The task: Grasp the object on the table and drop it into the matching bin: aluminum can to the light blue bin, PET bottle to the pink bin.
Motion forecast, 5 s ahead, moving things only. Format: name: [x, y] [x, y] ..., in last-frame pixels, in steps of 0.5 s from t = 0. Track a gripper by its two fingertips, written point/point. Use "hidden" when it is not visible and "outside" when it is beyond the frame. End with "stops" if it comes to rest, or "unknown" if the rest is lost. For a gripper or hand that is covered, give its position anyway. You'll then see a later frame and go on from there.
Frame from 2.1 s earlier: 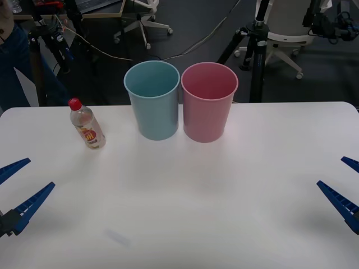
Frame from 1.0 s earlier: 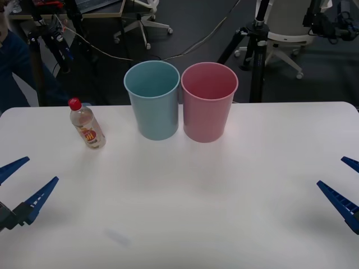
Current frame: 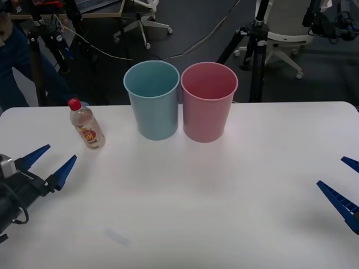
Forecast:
clear PET bottle with red cap: [87, 125] [87, 125] [87, 125] [87, 125] [88, 125] [91, 124] [91, 126] [86, 137] [80, 154] [82, 159] [97, 138]
robot's left gripper: [73, 158]/[48, 148] [87, 146]/[62, 139] [100, 137]/[75, 131] [106, 129]/[80, 124] [108, 124]/[82, 118] [99, 120]/[91, 119] [101, 120]/[95, 119] [94, 128]/[88, 126] [91, 149]/[85, 146] [92, 158]/[85, 153] [110, 141]/[103, 135]

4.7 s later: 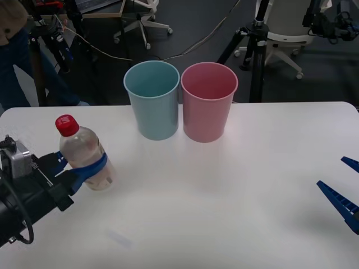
clear PET bottle with red cap: [86, 154] [107, 124] [142, 88] [175, 56] [202, 33] [216, 32] [219, 38] [220, 55] [204, 101] [203, 103] [203, 105]
robot's left gripper: [100, 151]/[93, 146] [122, 125]/[115, 119] [161, 94]/[155, 88] [189, 54]/[183, 49] [215, 28]/[208, 25] [228, 28]/[221, 26] [231, 36]/[225, 34] [239, 36]/[219, 29] [246, 36]/[216, 25] [246, 35]/[217, 24] [242, 33]/[213, 23]

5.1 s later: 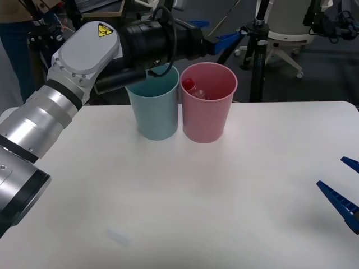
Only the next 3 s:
robot's left gripper: [237, 34]/[210, 23] [217, 45]/[194, 29] [184, 63]/[165, 40] [145, 81]/[128, 57] [117, 112]/[100, 88] [92, 141]/[71, 117] [78, 172]/[50, 152]

